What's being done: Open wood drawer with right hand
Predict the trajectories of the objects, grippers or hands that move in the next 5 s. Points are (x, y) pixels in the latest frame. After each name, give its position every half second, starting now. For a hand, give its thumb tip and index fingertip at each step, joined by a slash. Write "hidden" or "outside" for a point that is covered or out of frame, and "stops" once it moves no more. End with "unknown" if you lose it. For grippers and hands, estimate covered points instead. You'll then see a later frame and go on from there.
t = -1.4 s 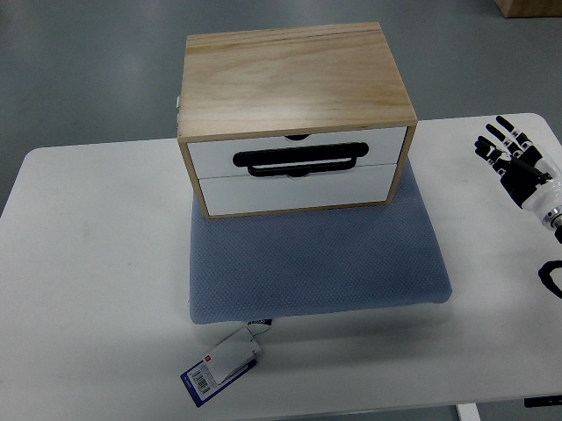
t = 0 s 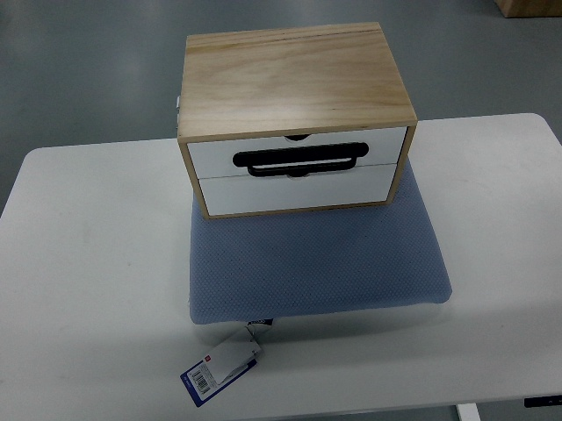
black and white five-fingered robot hand: outside outside (363, 139)/(321, 51) (346, 171)/(300, 93) (324, 211)/(273, 146) (325, 217)/(280, 155) (323, 215)/(276, 155) (318, 212)/(272, 154) (316, 211)/(272, 153) (324, 216)/(286, 156) (328, 222)/(289, 163)

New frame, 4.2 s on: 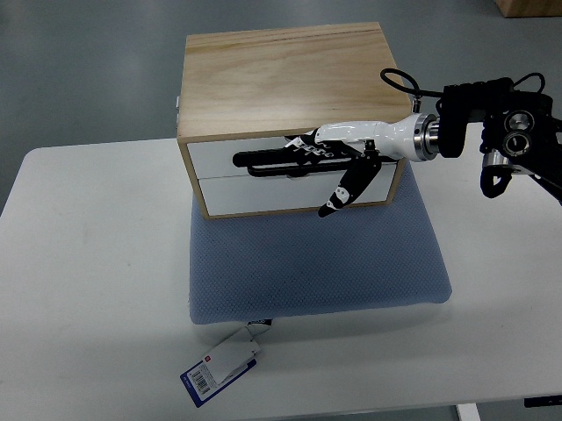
white-fronted wooden drawer with black handle: (299, 153) (299, 153) (299, 155) (299, 165) (301, 174) (302, 181) (302, 182) (302, 178) (302, 175) stops
black and white five-fingered robot hand: (320, 215)/(279, 153) (327, 218)/(291, 158) (328, 225)/(288, 167) (332, 241)/(284, 185) (338, 258)/(286, 200) (343, 270)/(287, 211) (343, 273)/(287, 213) (338, 264)/(285, 203) (333, 257)/(284, 194) (331, 256)/(285, 192) (325, 254)/(280, 189)

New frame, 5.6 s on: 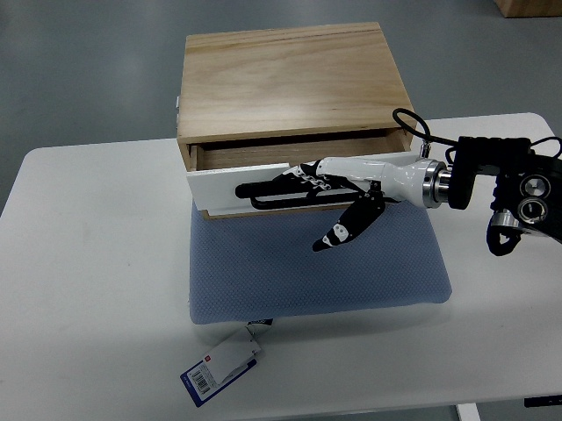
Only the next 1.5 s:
black and white five-fingered robot hand: (313, 249)/(270, 183) (343, 172)/(322, 122) (372, 94)/(374, 61) (400, 17)/(426, 0)

